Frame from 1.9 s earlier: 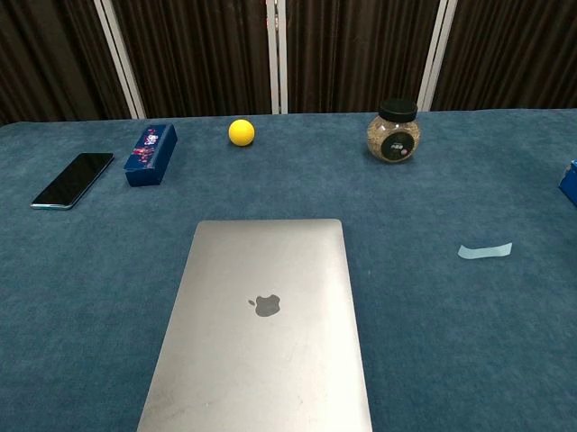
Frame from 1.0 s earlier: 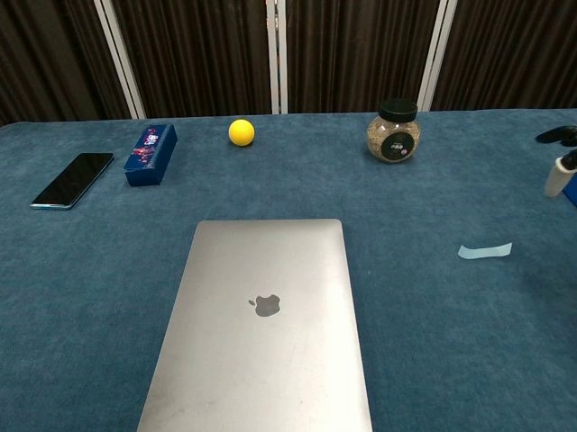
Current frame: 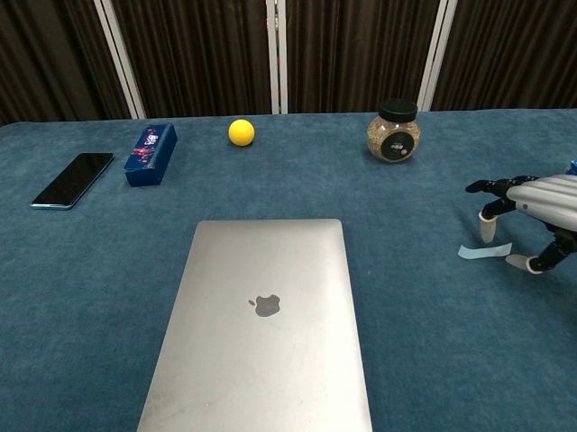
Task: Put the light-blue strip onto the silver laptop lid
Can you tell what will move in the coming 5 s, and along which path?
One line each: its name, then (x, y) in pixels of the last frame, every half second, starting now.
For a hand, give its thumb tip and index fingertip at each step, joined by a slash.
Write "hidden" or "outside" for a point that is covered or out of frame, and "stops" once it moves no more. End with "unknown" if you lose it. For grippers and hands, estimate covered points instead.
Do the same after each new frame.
light-blue paper strip: (485, 252) (485, 252) (482, 248) (431, 234) (325, 231) (249, 262) (225, 300) (204, 294) stops
right robot hand: (508, 258)/(488, 241) (505, 255)/(496, 246) (499, 247)/(496, 241) (449, 228)/(445, 224) (341, 219)/(337, 217) (265, 245)/(259, 244) (252, 284)/(228, 278) (319, 267)/(216, 233) (445, 197)/(357, 109) outside outside

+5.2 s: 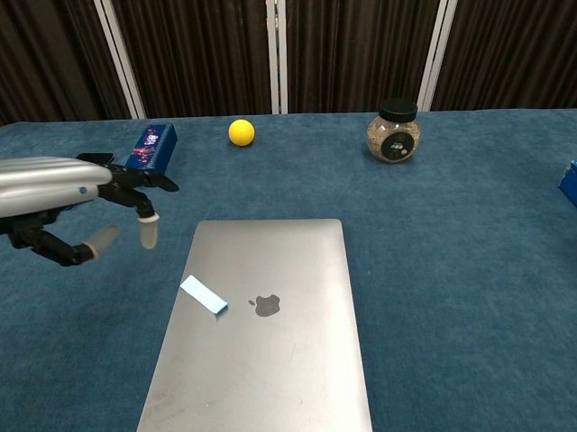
left robot hand: (115, 229)/(149, 247) (184, 261)/(213, 279) (195, 275)/(223, 291) (186, 284)/(212, 300) (194, 296)/(220, 309) (197, 302)/(223, 315) (199, 301)/(226, 313) (203, 301)/(229, 312) (206, 300)/(233, 312) (202, 292)/(230, 305) (197, 304)/(225, 316)

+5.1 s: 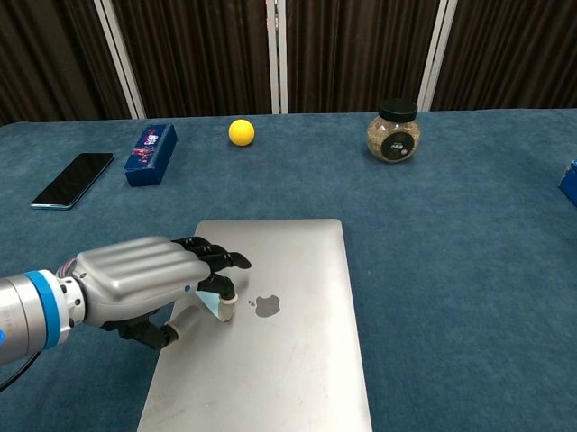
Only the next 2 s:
left robot hand: (196, 308)/(225, 319) (199, 294)/(228, 307) (204, 301)/(232, 313) (193, 260)/(229, 260) (171, 202)/(218, 185)

